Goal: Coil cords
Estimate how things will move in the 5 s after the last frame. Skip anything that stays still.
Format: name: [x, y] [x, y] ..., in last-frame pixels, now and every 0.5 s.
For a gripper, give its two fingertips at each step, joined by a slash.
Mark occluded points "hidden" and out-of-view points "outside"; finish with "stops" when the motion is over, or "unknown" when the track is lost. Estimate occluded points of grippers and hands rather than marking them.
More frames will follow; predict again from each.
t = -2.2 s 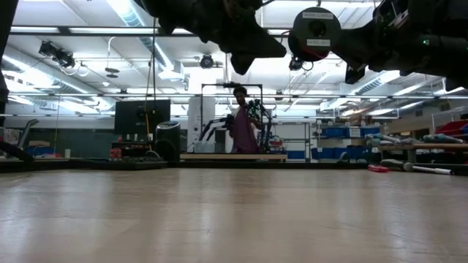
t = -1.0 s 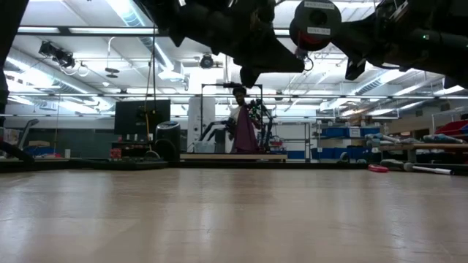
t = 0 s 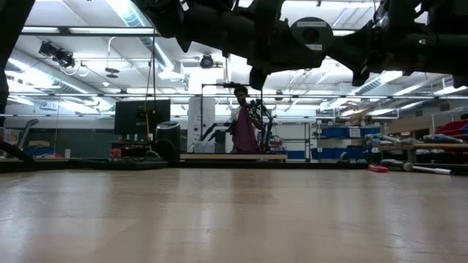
black spool of red wire: [311, 39] [311, 40] [311, 41] [316, 57] [322, 79] [310, 96] [308, 106] [338, 113] [356, 127] [330, 138] [313, 141]
robot's left gripper: [320, 59]/[320, 59] [324, 58]/[326, 52] [312, 86]/[315, 81] [301, 88]/[302, 84] [274, 87]/[275, 86] [272, 98]/[273, 97] [242, 110]/[242, 109] [214, 104]/[214, 103] stops
robot's right gripper: [318, 47]/[318, 47] [319, 47]/[319, 47] [319, 46]/[319, 47] [327, 61]/[327, 62] [330, 86]/[330, 86] [310, 94]/[310, 94] [315, 102]/[315, 103] [323, 104]/[323, 104] [352, 113]/[352, 114] [324, 140]/[324, 141] [312, 137]/[312, 137]

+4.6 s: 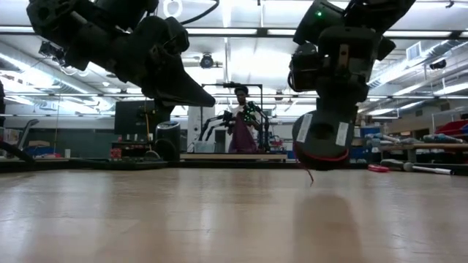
black spool of red wire: [322, 140] [311, 142] [324, 125] [336, 108] [318, 95] [304, 81] [292, 66] [291, 74] [289, 113] [265, 96] [249, 99]
robot's left gripper: [213, 103]/[213, 102] [213, 102]/[213, 101] [212, 103]/[212, 102] [217, 94]/[217, 93] [246, 104]/[246, 101] [263, 97]/[261, 96] [263, 95]/[262, 95] [261, 99]/[261, 99] [248, 110]/[248, 110] [243, 122]/[243, 122] [247, 118]/[247, 118]
robot's right gripper: [320, 136]/[320, 136] [310, 137]/[310, 137] [319, 122]/[319, 123] [350, 114]/[350, 114] [312, 97]/[312, 97] [300, 86]/[299, 86] [288, 73]/[288, 73] [288, 78]/[287, 78] [288, 111]/[288, 111] [268, 93]/[268, 93] [255, 97]/[255, 97]

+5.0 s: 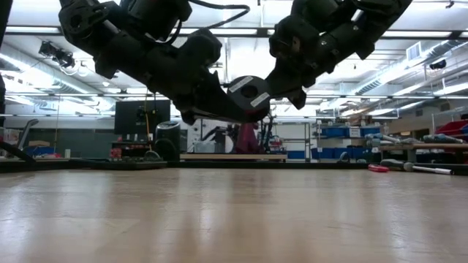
black spool of red wire: [249, 99] [254, 107] [259, 116] [266, 129] [269, 137] [270, 137] [270, 133] [261, 123] [254, 118] [243, 110] [247, 113]
robot's left gripper: [247, 118]/[247, 118] [246, 124]/[246, 124] [258, 139]/[258, 139] [257, 144]/[260, 141] [252, 154]/[255, 150] [236, 158]/[239, 157] [235, 149]/[234, 155] [235, 148]/[235, 151] [231, 163]/[231, 163] [241, 150]/[241, 150] [256, 143]/[256, 143]
robot's right gripper: [255, 97]/[255, 97] [257, 101]/[258, 102] [267, 113]/[267, 113] [270, 118]/[270, 118] [275, 130]/[275, 130] [280, 133]/[280, 133] [275, 128]/[276, 128] [269, 120]/[269, 120] [260, 112]/[260, 112] [253, 105]/[253, 105] [256, 107]/[256, 107]

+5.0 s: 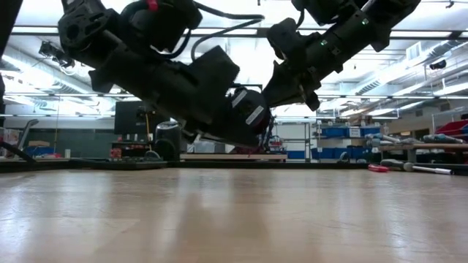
black spool of red wire: [247, 113] [249, 125] [256, 135] [264, 145] [268, 148] [272, 154] [271, 155] [276, 156] [301, 156] [326, 157] [326, 156]
robot's left gripper: [256, 143]/[256, 143] [267, 139]/[267, 139] [262, 149]/[266, 147] [255, 162]/[258, 161] [238, 161]/[240, 161] [239, 160]/[241, 160] [238, 162]/[240, 162] [235, 165]/[237, 165] [232, 150]/[233, 150] [225, 150]/[226, 149] [219, 153]/[219, 153]
robot's right gripper: [256, 107]/[256, 107] [253, 118]/[253, 118] [257, 124]/[257, 124] [266, 134]/[266, 134] [269, 136]/[269, 136] [273, 143]/[273, 143] [284, 153]/[283, 154] [283, 142]/[282, 143] [288, 123]/[287, 125] [310, 119]/[309, 121] [312, 122]/[311, 124]

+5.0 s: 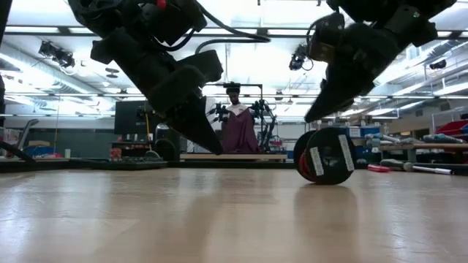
black spool of red wire: [325, 156] [315, 156] [324, 156] [330, 156] [336, 156] [341, 156] stops
robot's left gripper: [219, 153]/[220, 153] [215, 156]/[216, 156] [242, 61]/[241, 56] [167, 30]/[162, 23] [133, 60]/[126, 54] [142, 67]/[137, 61] [132, 38]/[126, 31] [114, 68]/[108, 63] [109, 57]/[103, 51] stops
robot's right gripper: [309, 119]/[308, 122] [307, 102]/[305, 105] outside [380, 16]/[372, 22] [397, 75]/[388, 80] [407, 115]/[401, 122] [404, 94]/[397, 101] [408, 42]/[400, 51] [403, 47]/[396, 56] [396, 49]/[390, 57] [396, 48]/[389, 57]

